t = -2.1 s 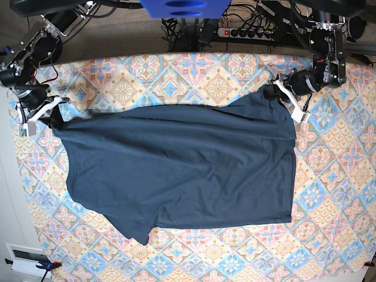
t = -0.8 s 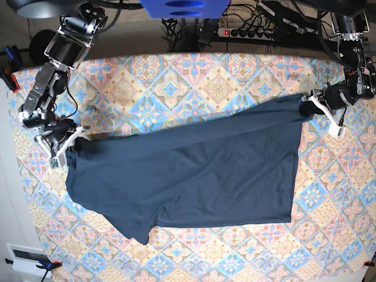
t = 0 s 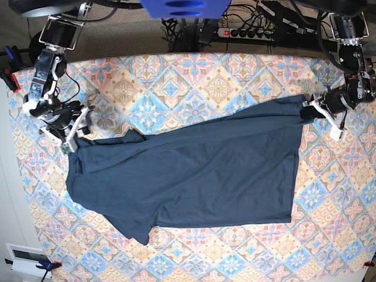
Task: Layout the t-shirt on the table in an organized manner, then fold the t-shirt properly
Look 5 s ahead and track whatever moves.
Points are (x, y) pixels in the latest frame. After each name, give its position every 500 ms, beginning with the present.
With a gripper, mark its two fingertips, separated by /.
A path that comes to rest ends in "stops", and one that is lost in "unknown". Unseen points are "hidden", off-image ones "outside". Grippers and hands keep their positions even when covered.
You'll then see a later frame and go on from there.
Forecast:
robot's right gripper: (91, 125)/(81, 129) (119, 123)/(109, 128) (127, 128)/(117, 133) (133, 139)/(123, 143) (134, 136)/(124, 140) (129, 136)/(128, 137) (123, 132)/(122, 132) (142, 131)/(131, 140) (142, 143)/(132, 153) (142, 137)/(132, 147) (140, 138)/(139, 139)

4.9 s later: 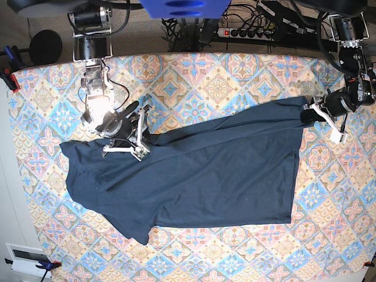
dark blue t-shirt: (189, 175) (188, 172) (182, 164) (178, 152) (176, 149) (176, 149) (176, 149) (176, 148) (176, 148) (176, 145) (178, 141)
robot's left gripper: (302, 119)/(302, 119) (300, 120)/(299, 119) (303, 117)/(303, 117) (302, 110)/(302, 109) (302, 109)/(302, 109) (302, 109)/(302, 109) (302, 108)/(301, 107) (302, 108)/(301, 108) (302, 108)/(301, 108) (301, 105)/(301, 105) (298, 83)/(298, 83)
robot's right gripper: (142, 134)/(136, 141) (120, 136)/(120, 136) (120, 86)/(120, 87) (121, 51)/(121, 51) (96, 54)/(89, 58) (86, 92)/(77, 96) (87, 102)/(78, 105) (92, 81)/(84, 84) (89, 82)/(88, 82) (68, 58)/(67, 58) (64, 53)/(63, 53)

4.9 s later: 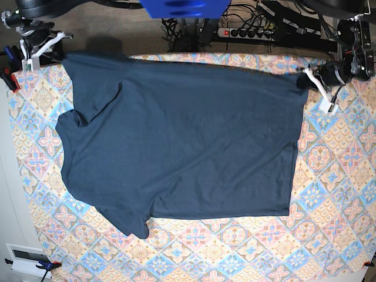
dark blue t-shirt: (178, 142) (179, 140) (179, 140) (179, 140) (179, 140) (179, 140) (179, 140) (178, 141) (176, 142) (173, 146) (174, 155)
robot's left gripper: (299, 86)/(299, 86) (298, 76)/(298, 76) (298, 76)/(298, 76) (297, 76)/(297, 76) (295, 76)/(295, 76) (296, 81)/(296, 81) (296, 80)/(296, 80) (296, 84)/(296, 84) (295, 81)/(295, 81) (300, 109)/(300, 109) (293, 121)/(293, 121)
robot's right gripper: (63, 52)/(62, 52) (67, 53)/(66, 53) (63, 63)/(63, 63) (51, 61)/(42, 61) (68, 103)/(59, 105) (77, 89)/(68, 90) (92, 94)/(79, 96) (80, 88)/(80, 88) (70, 65)/(69, 65) (68, 75)/(68, 75) (57, 117)/(57, 117)

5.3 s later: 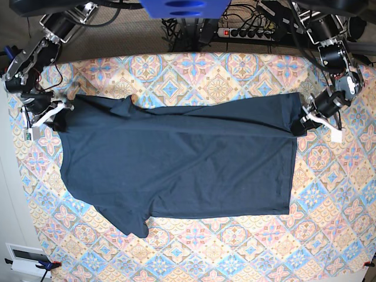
dark blue t-shirt: (176, 161) (176, 162) (176, 162) (176, 162) (176, 162) (190, 156) (201, 151) stops
robot's left gripper: (293, 133)/(293, 133) (292, 135)/(290, 135) (304, 113)/(289, 113) (290, 105)/(274, 106) (280, 115)/(279, 116) (307, 102)/(307, 102) stops
robot's right gripper: (66, 122)/(65, 122) (72, 124)/(70, 124) (70, 105)/(62, 105) (71, 103)/(63, 103) (71, 103)/(63, 103) (89, 81)/(80, 83) (110, 79)/(102, 82) (117, 79)/(115, 80) (113, 91)/(113, 91) (108, 147)/(107, 147) (96, 102)/(95, 102)

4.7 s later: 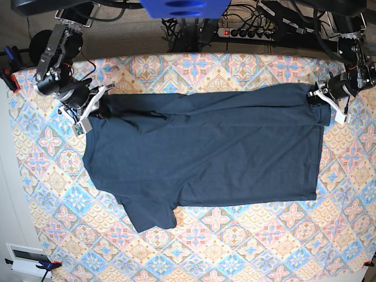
dark blue t-shirt: (203, 152) (203, 151) (203, 151) (203, 151) (203, 151) (201, 147) (195, 133) (194, 130) (194, 126) stops
robot's left gripper: (308, 99)/(308, 99) (308, 99)/(307, 99) (307, 97)/(307, 97) (307, 96)/(306, 96) (306, 96)/(306, 96) (307, 94)/(307, 94) (314, 84)/(314, 84) (316, 79)/(315, 79) (315, 72)/(315, 72) (317, 68)/(312, 67) (354, 87)/(337, 88)
robot's right gripper: (109, 110)/(108, 110) (92, 89)/(82, 91) (96, 82)/(79, 85) (100, 90)/(85, 91) (96, 99)/(92, 99) (97, 84)/(97, 84) (81, 72)/(80, 72) (81, 67)/(80, 67) (81, 61)/(81, 61) (84, 61)/(78, 62) (72, 62)/(65, 63)

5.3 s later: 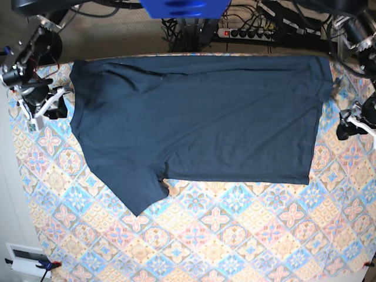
robot's left gripper: (356, 132)/(338, 135) (327, 165)/(308, 168) (310, 170)/(292, 175) (291, 172)/(290, 173) (293, 166)/(292, 166) (300, 159)/(299, 160) stops
robot's right gripper: (67, 109)/(60, 110) (73, 140)/(65, 142) (79, 143)/(71, 145) (79, 145)/(71, 147) (103, 169)/(96, 172) (93, 158)/(86, 160) (96, 158)/(84, 162) (98, 166)/(85, 170) (105, 166)/(96, 168) (106, 169)/(97, 171) (107, 163)/(99, 165)

